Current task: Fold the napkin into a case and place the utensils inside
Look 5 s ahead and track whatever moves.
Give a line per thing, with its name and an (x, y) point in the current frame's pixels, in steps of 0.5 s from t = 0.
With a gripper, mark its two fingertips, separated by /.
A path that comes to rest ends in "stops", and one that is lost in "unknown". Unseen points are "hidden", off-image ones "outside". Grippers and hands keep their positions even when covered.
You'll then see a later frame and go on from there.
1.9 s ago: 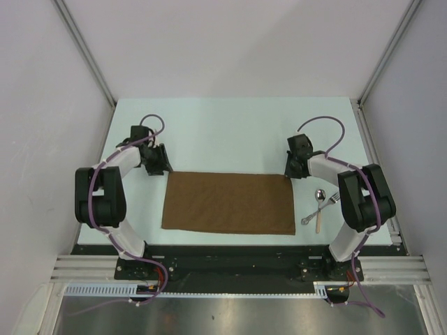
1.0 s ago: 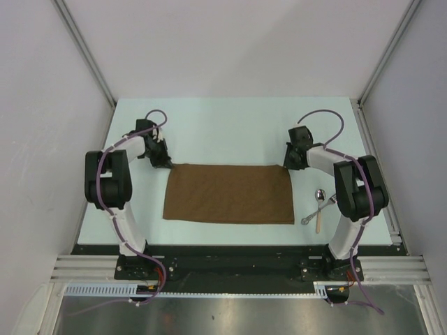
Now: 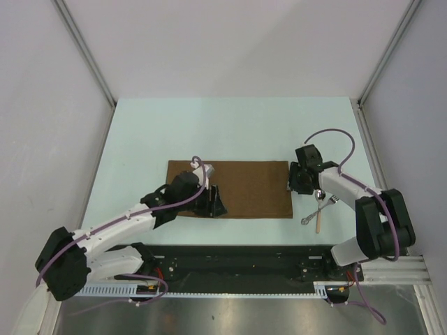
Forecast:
brown napkin: (228, 189) (228, 189) (235, 189) (243, 189) (227, 189) (223, 189) stops
robot's left gripper: (215, 208)/(226, 210) (208, 194)/(222, 197) (199, 188)/(213, 189) (193, 182)/(206, 182) (184, 181)/(197, 181) (184, 184)/(196, 183) (182, 183)/(195, 182) (182, 184)/(195, 183) (176, 186)/(191, 183) (187, 191)/(199, 185) (188, 203)/(199, 198)
robot's right gripper: (288, 190)/(298, 192) (282, 189)/(286, 190) (301, 188)/(301, 188) (274, 177)/(274, 177) (214, 180)/(214, 180) (204, 181)/(204, 181) (202, 183)/(202, 183) (200, 183)/(200, 183) (195, 184)/(206, 185) (218, 195)/(225, 195) (233, 196)/(239, 196)

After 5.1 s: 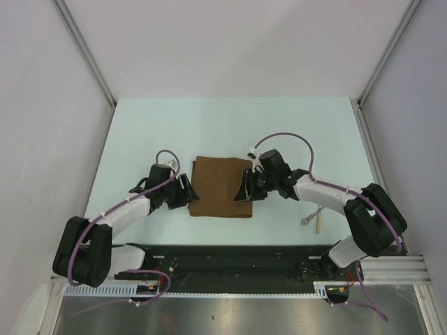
robot's left gripper: (186, 203)/(198, 199) (191, 204)/(193, 203) (195, 204)/(195, 204) (195, 211)/(195, 211) (187, 196)/(196, 193) (208, 169)/(209, 168) (199, 164)/(199, 163) (202, 160)/(205, 158) (250, 168)/(250, 168) (255, 171)/(255, 171) (252, 167)/(255, 166)
robot's right gripper: (235, 199)/(241, 199) (238, 202)/(243, 202) (238, 204)/(242, 204) (245, 211)/(248, 211) (247, 198)/(250, 199) (241, 165)/(244, 166) (247, 160)/(249, 161) (247, 158)/(250, 160) (247, 195)/(247, 195) (252, 197)/(252, 197) (252, 209)/(253, 209)

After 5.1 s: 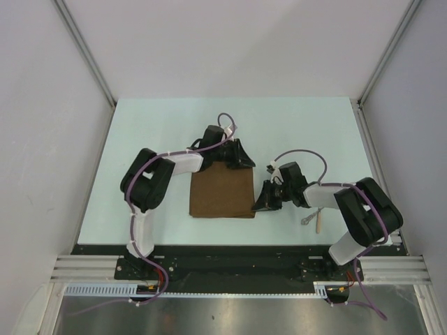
brown napkin: (222, 189) (222, 189) (222, 189) (222, 189) (222, 189) (222, 189) (222, 189) (224, 189) (233, 194) (240, 199) (235, 195)
robot's left gripper: (252, 166)/(255, 165) (247, 176)/(250, 174) (224, 181)/(226, 180) (205, 207)/(206, 206) (202, 202)/(205, 200) (206, 199)/(209, 198) (186, 203)/(200, 198) (193, 202)/(198, 200) (227, 225)/(231, 224) (223, 213)/(238, 213) (197, 192)/(213, 188)
robot's right gripper: (252, 209)/(253, 209) (250, 215)/(250, 215) (250, 186)/(250, 186) (247, 170)/(248, 170) (253, 168)/(256, 169) (250, 185)/(253, 186) (250, 205)/(259, 206) (254, 210)/(264, 210) (269, 204)/(280, 207) (276, 200)/(286, 204) (261, 175)/(269, 179)

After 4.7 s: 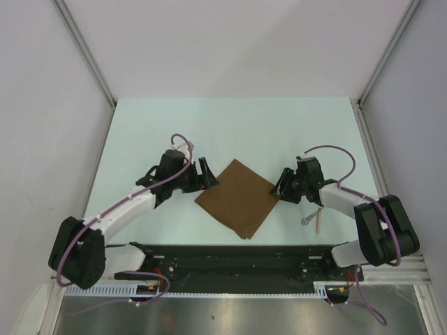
brown napkin: (239, 199) (233, 191) (233, 191) (233, 195) (233, 198) stops
robot's left gripper: (202, 186)/(219, 183) (197, 201)/(212, 197) (198, 208)/(208, 206) (206, 216)/(206, 216) (207, 225)/(207, 225) (207, 225)/(207, 225) (203, 225)/(208, 224) (203, 227)/(208, 225) (203, 230)/(206, 229) stops
robot's right gripper: (271, 193)/(279, 197) (260, 163)/(273, 168) (265, 201)/(280, 205) (263, 211)/(276, 215) (266, 214)/(274, 216) (268, 219)/(271, 220) (270, 218)/(270, 218) (268, 214)/(268, 214) (254, 200)/(254, 200) (214, 179)/(214, 179) (207, 177)/(207, 177)

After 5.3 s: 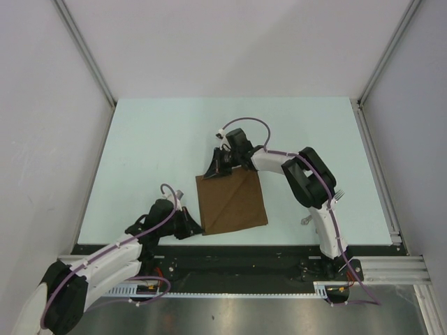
robot's left gripper: (203, 230)/(203, 230) (196, 216)/(200, 215) (218, 218)/(218, 218) (207, 228)/(207, 228) (205, 228)/(209, 226) (215, 213)/(215, 212) (206, 223)/(209, 222) (191, 184)/(202, 178) (194, 184)/(202, 181) (197, 181)/(200, 180) (198, 180)/(200, 179)
robot's right gripper: (205, 178)/(205, 178) (199, 168)/(205, 169) (233, 177)/(236, 178) (238, 172)/(240, 173) (242, 162)/(244, 164) (221, 190)/(224, 190) (236, 182)/(239, 183) (216, 191)/(231, 188) (212, 210)/(227, 205) (200, 219)/(213, 215) (201, 226)/(210, 223)

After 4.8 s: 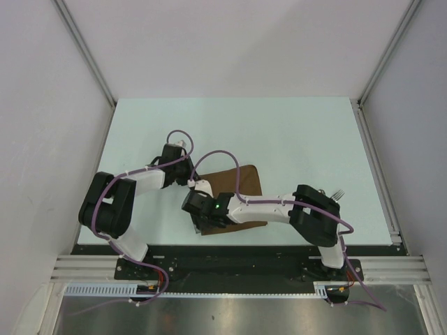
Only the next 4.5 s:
brown napkin: (231, 201) (231, 201) (231, 201) (231, 200) (232, 198) (230, 198) (220, 197) (212, 197) (205, 197) (206, 196)
robot's left gripper: (197, 180)/(200, 180) (198, 180)/(201, 179) (198, 180)/(201, 179) (195, 180)/(204, 177) (195, 186)/(205, 182) (198, 184)/(206, 180) (199, 179)/(199, 179) (152, 153)/(152, 153) (194, 159)/(194, 159) (234, 169)/(234, 169)
robot's right gripper: (199, 227)/(210, 223) (199, 226)/(208, 222) (198, 229)/(207, 225) (205, 225)/(205, 225) (207, 213)/(207, 213) (206, 215)/(206, 215) (207, 215)/(207, 215) (141, 210)/(141, 210) (196, 210)/(196, 210) (233, 214)/(233, 214)

